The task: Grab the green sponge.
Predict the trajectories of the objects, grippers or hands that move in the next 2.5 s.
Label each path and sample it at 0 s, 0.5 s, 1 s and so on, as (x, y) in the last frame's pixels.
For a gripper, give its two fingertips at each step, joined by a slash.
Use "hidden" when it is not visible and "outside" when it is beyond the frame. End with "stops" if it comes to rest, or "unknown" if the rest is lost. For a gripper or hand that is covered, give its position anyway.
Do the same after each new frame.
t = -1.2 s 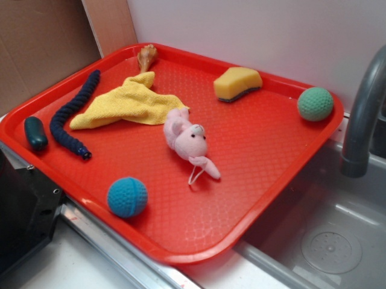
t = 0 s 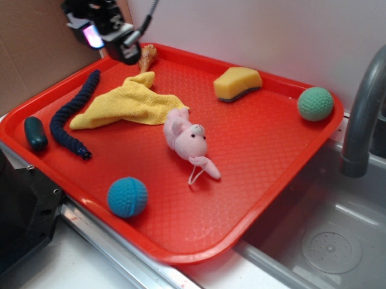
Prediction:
yellow sponge with dark green scouring pad: (238, 84) (238, 84) (238, 84) (239, 84) (222, 75) (165, 51)
robot's right gripper: (102, 44)/(129, 53) (165, 53)/(193, 67) (195, 65)/(224, 83) (221, 73)/(247, 90) (230, 85)/(247, 97) (168, 63)/(180, 70)

